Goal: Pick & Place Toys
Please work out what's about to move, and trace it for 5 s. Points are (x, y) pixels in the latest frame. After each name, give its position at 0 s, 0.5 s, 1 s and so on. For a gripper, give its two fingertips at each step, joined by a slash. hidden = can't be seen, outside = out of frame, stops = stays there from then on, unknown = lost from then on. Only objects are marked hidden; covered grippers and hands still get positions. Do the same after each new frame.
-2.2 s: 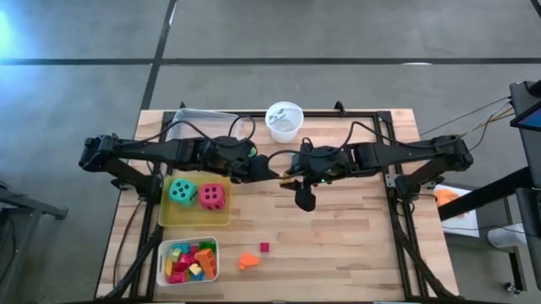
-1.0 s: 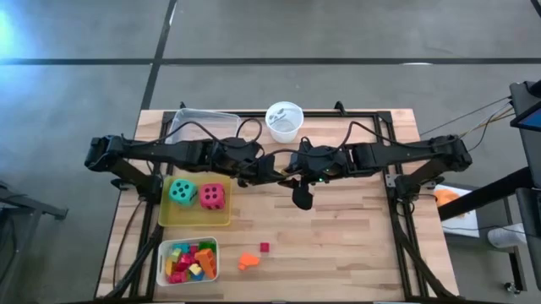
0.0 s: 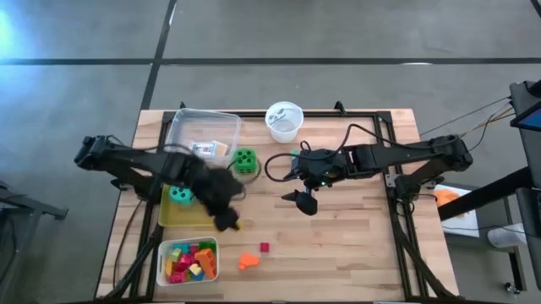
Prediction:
small yellow block: (237, 225) hidden hidden hidden hidden hidden hidden (188, 248) stops
robot's left gripper: (236, 223)/(238, 226) (196, 247)/(196, 252) (189, 254)/(189, 259) (184, 251)/(186, 257) (186, 253)/(188, 262) (182, 251)/(189, 268) (181, 259)/(185, 277) (199, 252)/(203, 270) (232, 204)/(239, 219) (244, 171)/(247, 189) (246, 156)/(248, 174)
robot's right gripper: (282, 198)/(284, 180) (282, 198)/(285, 180) (282, 197)/(285, 180) (282, 197)/(285, 180) (282, 198)/(285, 180) (282, 198)/(285, 180) (282, 198)/(285, 180) (282, 198)/(285, 180) (283, 198)/(285, 181) (290, 192)/(294, 176) (303, 183)/(307, 167)

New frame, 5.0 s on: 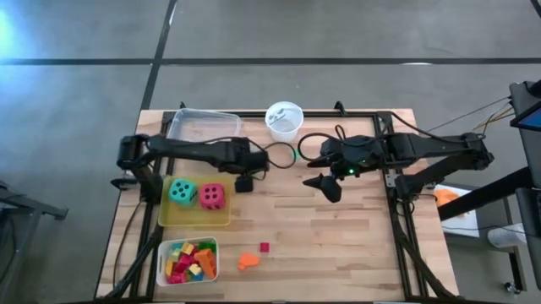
large green die: hidden hidden hidden hidden hidden hidden (237, 191) (207, 206) (186, 217) (178, 214) (188, 209)
robot's left gripper: (246, 156)/(248, 174) (247, 154)/(248, 171) (247, 154)/(247, 171) (247, 158)/(247, 166) (250, 161)/(251, 169) (252, 168)/(253, 177) (240, 182)/(241, 191) (204, 197)/(210, 204) (185, 207)/(193, 212) (179, 205)/(186, 209) (188, 201)/(195, 204)

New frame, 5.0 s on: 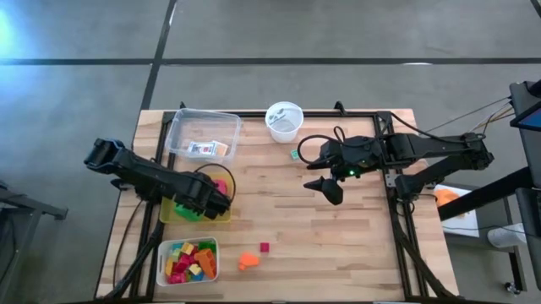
large green die: (188, 209) (189, 209) (190, 210) (194, 212) stops
robot's left gripper: (188, 201)/(195, 204) (189, 202)/(196, 206) (190, 204)/(197, 208) (194, 205)/(206, 212) (198, 207)/(209, 215) (215, 214)/(219, 218) (228, 230)/(229, 232) (232, 240)/(231, 253) (244, 248)/(242, 262) (248, 254)/(247, 265) (251, 253)/(249, 264)
robot's right gripper: (304, 186)/(307, 169) (304, 186)/(307, 169) (304, 186)/(307, 169) (304, 186)/(307, 169) (304, 186)/(307, 169) (304, 186)/(307, 169) (304, 186)/(307, 169) (304, 186)/(307, 169) (306, 190)/(307, 172) (309, 196)/(308, 178) (308, 194)/(309, 177)

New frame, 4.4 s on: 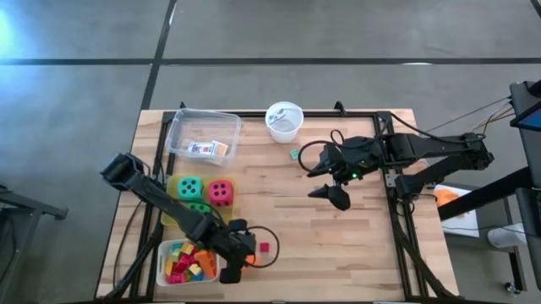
orange toy block: (248, 260) (248, 260) (249, 261) (249, 261) hidden hidden hidden (235, 250) (213, 248) (194, 257) (194, 258)
robot's left gripper: (248, 254)/(247, 265) (249, 254)/(248, 264) (252, 250)/(248, 270) (250, 248)/(246, 270) (251, 248)/(246, 267) (250, 252)/(248, 264) (250, 250)/(247, 263) (237, 239)/(235, 252) (208, 239)/(209, 253) (185, 254)/(190, 266) (187, 257)/(193, 268)

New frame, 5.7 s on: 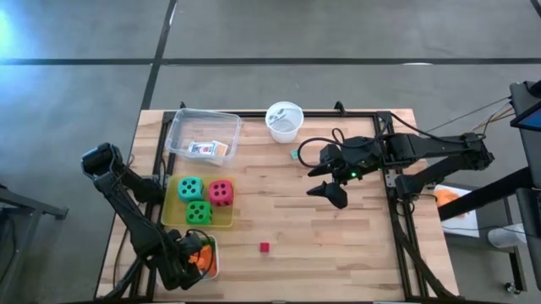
robot's left gripper: (188, 258)/(194, 270) (187, 256)/(197, 276) (189, 258)/(197, 271) (199, 253)/(204, 260) (220, 249)/(222, 252) (226, 249)/(228, 251) (230, 248)/(232, 249) stops
robot's right gripper: (307, 193)/(308, 177) (307, 193)/(308, 177) (307, 193)/(308, 177) (307, 193)/(308, 176) (306, 169)/(317, 158) (298, 160)/(311, 152) (289, 160)/(302, 153) (288, 160)/(301, 153) (288, 159)/(301, 152) (293, 158)/(299, 155) (293, 164)/(299, 160)

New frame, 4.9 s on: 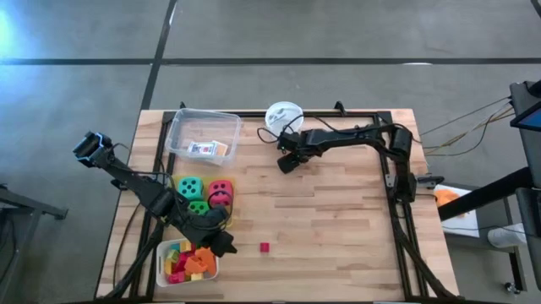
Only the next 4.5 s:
small teal block: hidden (293, 180) (294, 187) (291, 195) (285, 198) (280, 198) (280, 199) (280, 199) (280, 201) (270, 220)
robot's left gripper: (233, 250)/(235, 252) (244, 236)/(246, 237) (261, 204)/(267, 203) (272, 202)/(281, 196) (277, 203)/(285, 195) (276, 205)/(285, 197) (279, 202)/(282, 199) (279, 201)/(282, 198) (278, 203)/(281, 202) (270, 217)/(273, 218)
robot's right gripper: (294, 161)/(299, 158) (289, 174)/(293, 168) (295, 197)/(297, 189) (290, 201)/(292, 193) (284, 204)/(286, 196) (279, 204)/(281, 195) (279, 204)/(280, 196) (278, 206)/(279, 197) (279, 217)/(280, 200) (285, 218)/(289, 199)

